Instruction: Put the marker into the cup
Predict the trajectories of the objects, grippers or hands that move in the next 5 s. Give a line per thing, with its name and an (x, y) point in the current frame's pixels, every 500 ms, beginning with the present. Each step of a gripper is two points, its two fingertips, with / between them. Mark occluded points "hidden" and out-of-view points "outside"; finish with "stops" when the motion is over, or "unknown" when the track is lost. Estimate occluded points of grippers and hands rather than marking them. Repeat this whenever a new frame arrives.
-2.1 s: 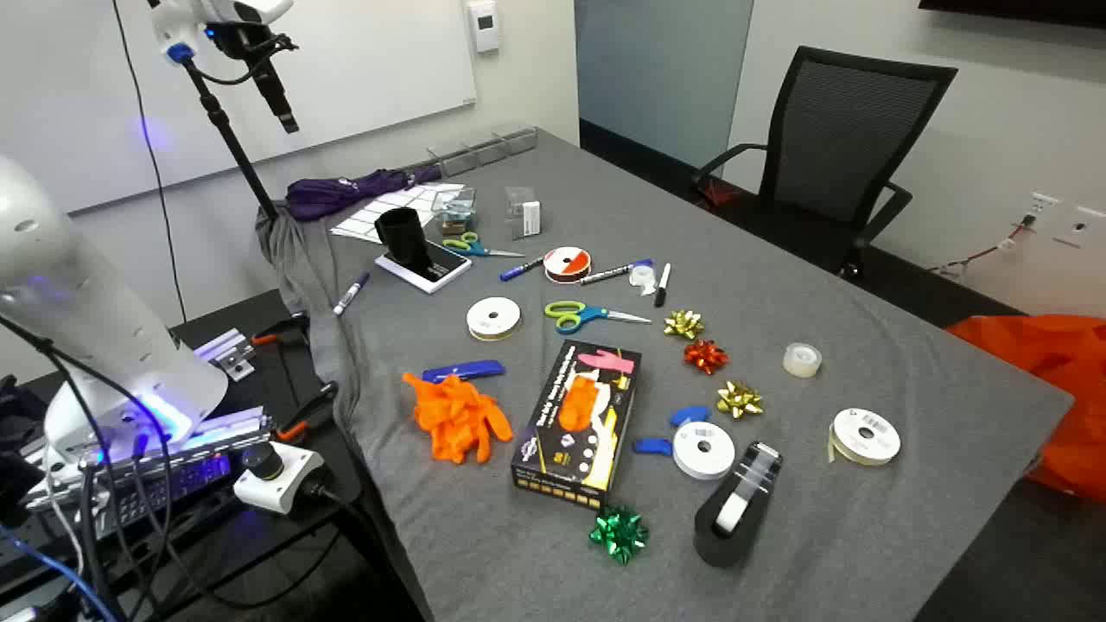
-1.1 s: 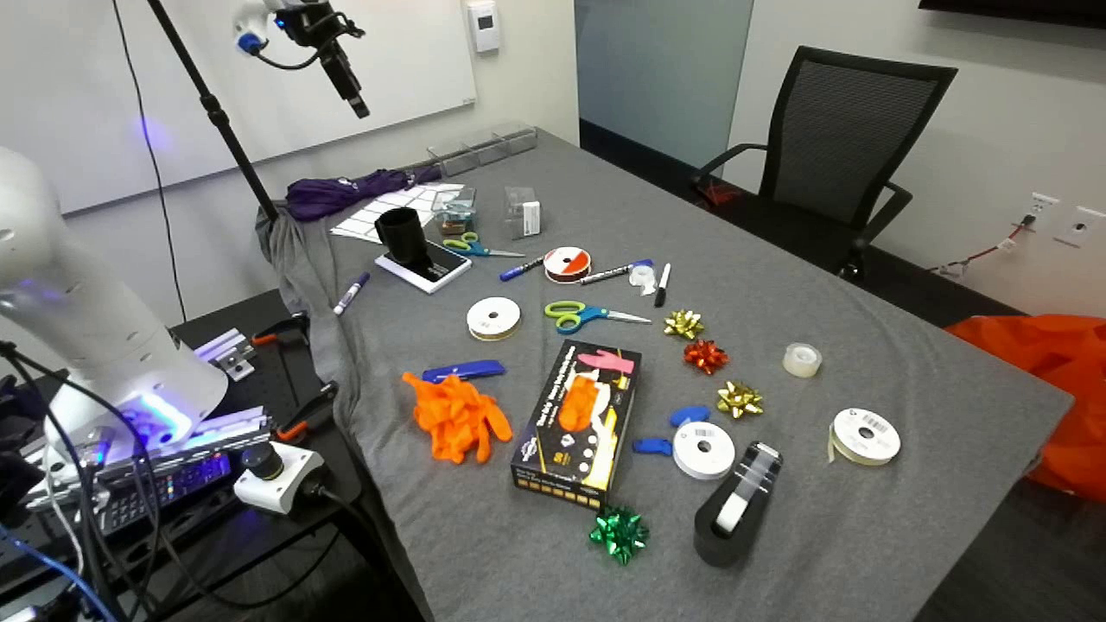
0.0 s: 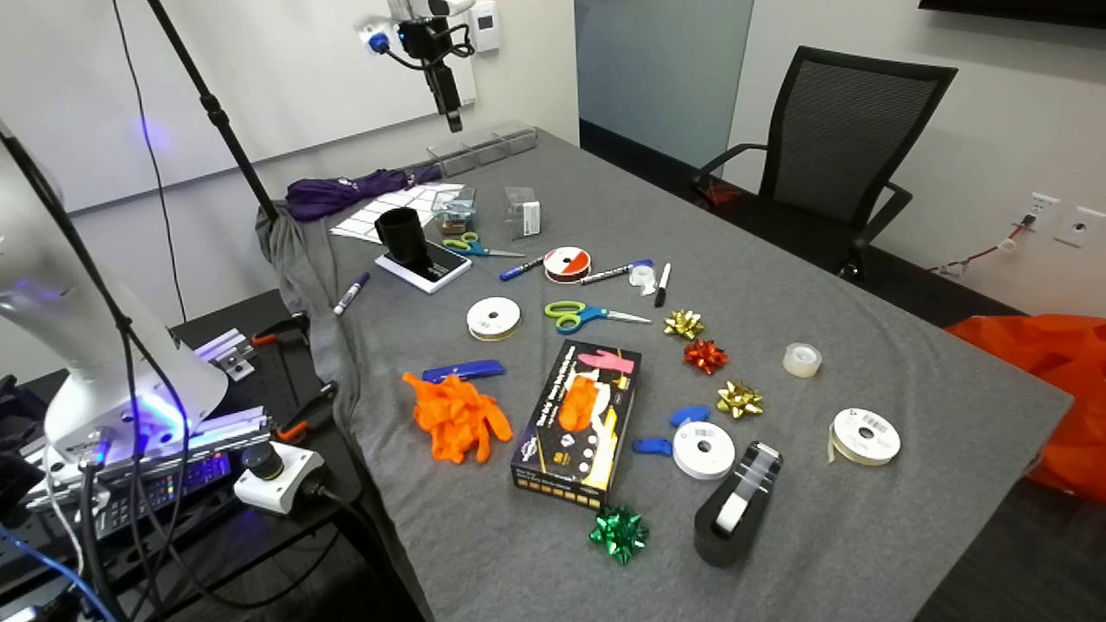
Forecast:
blue marker: (522, 268) (522, 268) (522, 268) (522, 268) (522, 268) (522, 268) (522, 268) (522, 268) (523, 268) (522, 265) (505, 253)
gripper: (459, 128)/(446, 112) (467, 135)/(451, 120) (504, 179)/(482, 164) (519, 214)/(495, 200) (540, 234)/(513, 220) (545, 255)/(517, 242) (540, 266)/(512, 252) (537, 268)/(510, 256) (532, 270)/(520, 264) (530, 268)/(524, 266) (528, 254)/(523, 251)

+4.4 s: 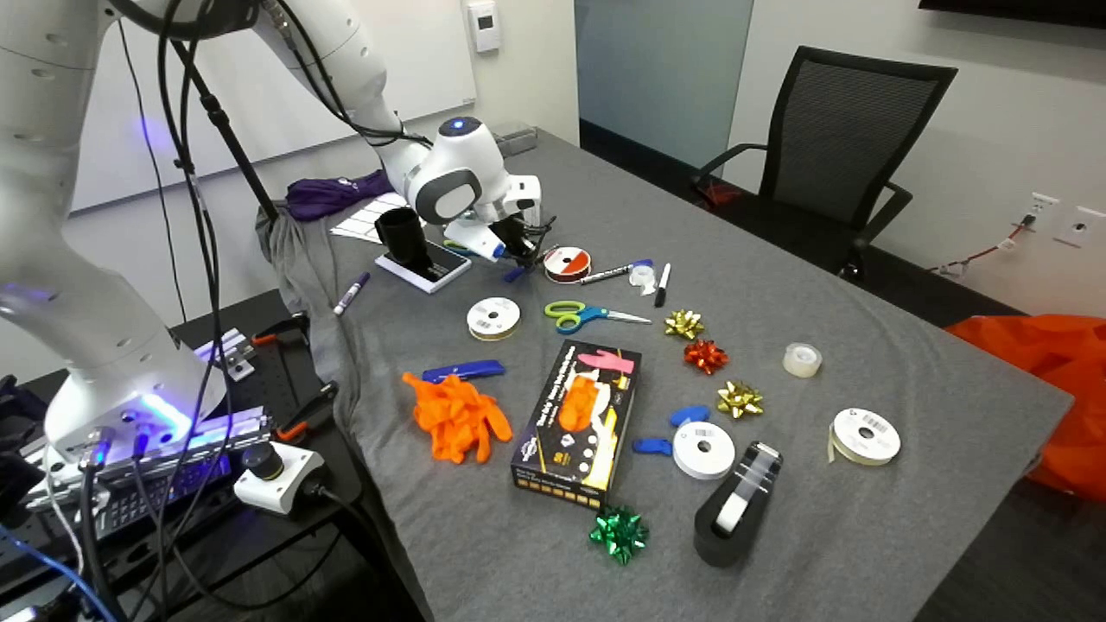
blue marker: (525, 268) (508, 255) (491, 243) (467, 230) (416, 211) (411, 195) (400, 194) (386, 197) (372, 200) stops
gripper: (530, 269)/(524, 266) (529, 258)/(524, 256) (523, 249)/(517, 247) (469, 234)/(464, 232) (420, 218)/(415, 215) (401, 194)/(396, 191) (400, 195)/(395, 192) (379, 203)/(374, 200) (366, 202)/(361, 199) (362, 217)/(357, 214) (367, 211)/(363, 207)

